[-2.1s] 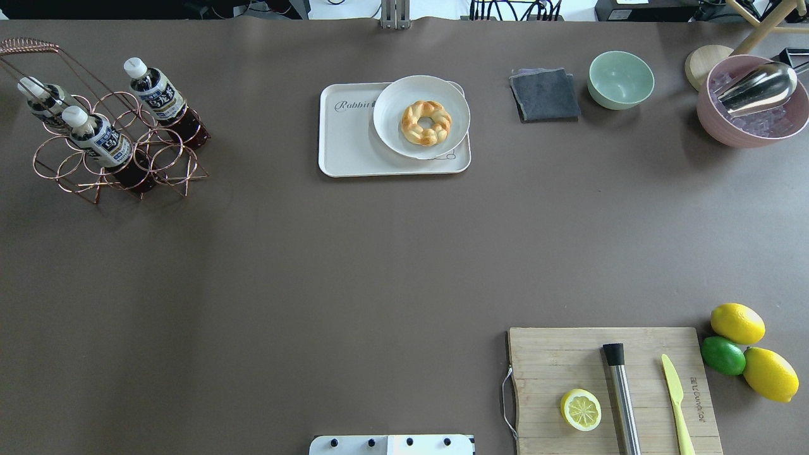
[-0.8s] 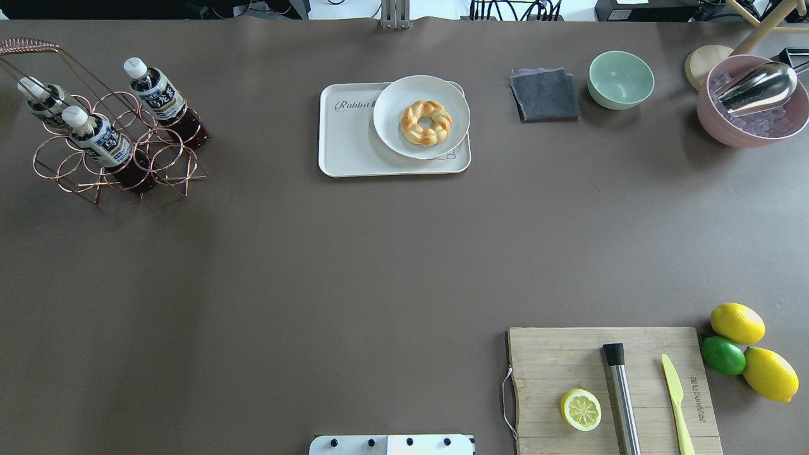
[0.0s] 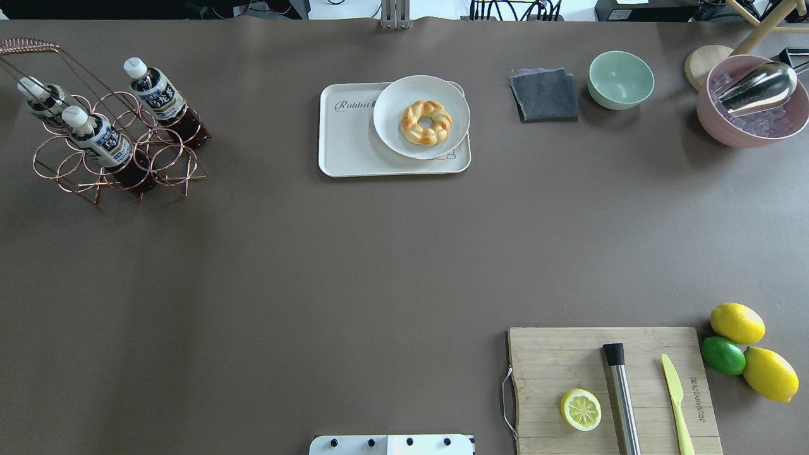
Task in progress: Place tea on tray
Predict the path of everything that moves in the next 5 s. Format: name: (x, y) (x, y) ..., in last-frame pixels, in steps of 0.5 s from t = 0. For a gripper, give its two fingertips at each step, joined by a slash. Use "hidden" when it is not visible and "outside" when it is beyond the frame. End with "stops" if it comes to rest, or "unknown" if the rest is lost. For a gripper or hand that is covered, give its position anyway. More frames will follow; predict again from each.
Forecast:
robot's left gripper: outside outside outside outside outside outside outside/(19, 120) (29, 122)/(81, 125) (47, 117)/(97, 120) (53, 118)/(97, 121) (66, 119)/(92, 121)

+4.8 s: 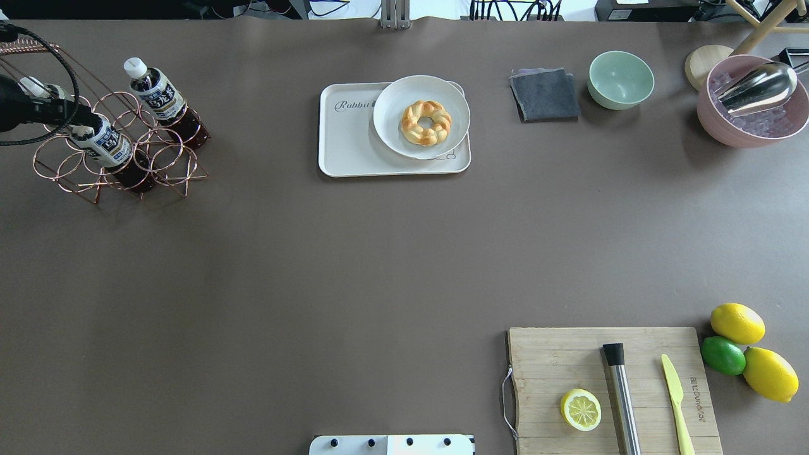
dark tea bottle with white cap: (111, 150) (111, 150) (109, 145) (91, 127) (48, 120) (43, 124) (71, 157) (193, 185) (275, 211) (338, 238) (397, 263)
robot's left gripper: (58, 119)/(96, 121) (70, 119)/(90, 120) (67, 112)/(86, 113) (37, 83)/(56, 84) outside outside (78, 119)/(100, 124) (224, 156)/(248, 161) (340, 199)/(363, 202) (378, 228)/(400, 232) (387, 234)/(408, 237)

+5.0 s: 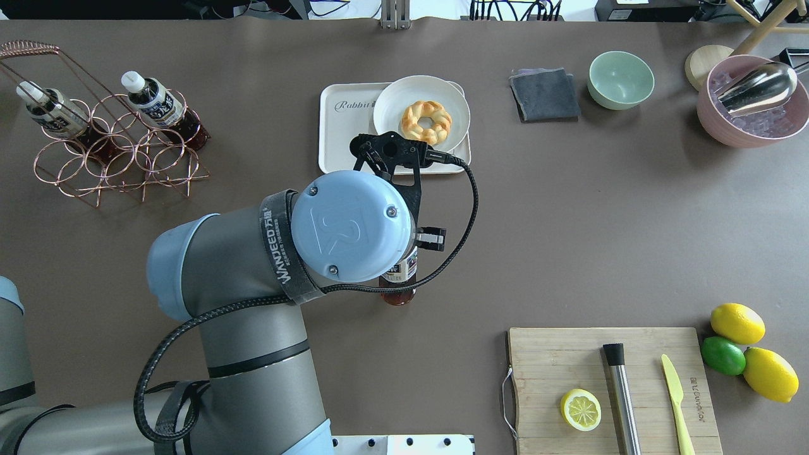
robot's left gripper: (387, 234)/(408, 236) (384, 233)/(405, 236) (375, 230)/(413, 235) (354, 216)/(412, 223) (265, 173)/(327, 177) (114, 152)/(177, 162) outside/(58, 158) outside/(33, 158) outside/(28, 161) stops
robot's right gripper: outside outside outside outside (805, 168)/outside (618, 170)/(669, 173) (454, 204)/(510, 212) (390, 236)/(447, 242) (364, 239)/(421, 244) (376, 237)/(418, 240) (377, 238)/(408, 240)

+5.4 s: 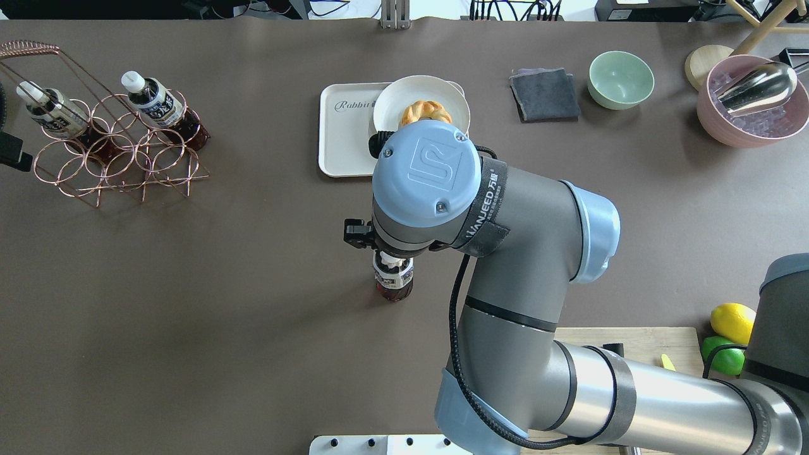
dark tea bottle with white cap: (393, 269) (388, 266) (372, 224) hidden (338, 97) (342, 96) stops
robot's left gripper: outside/(26, 163) outside/(28, 159) outside outside outside outside outside outside outside outside outside
robot's right gripper: (377, 247)/(409, 248) (375, 250)/(397, 251) (357, 204)/(380, 204) (328, 106)/(349, 107) (319, 67)/(338, 68) (327, 66)/(345, 66) (311, 61)/(352, 61) (330, 40)/(386, 39) (515, 43)/(566, 37) (719, 68)/(766, 59) outside

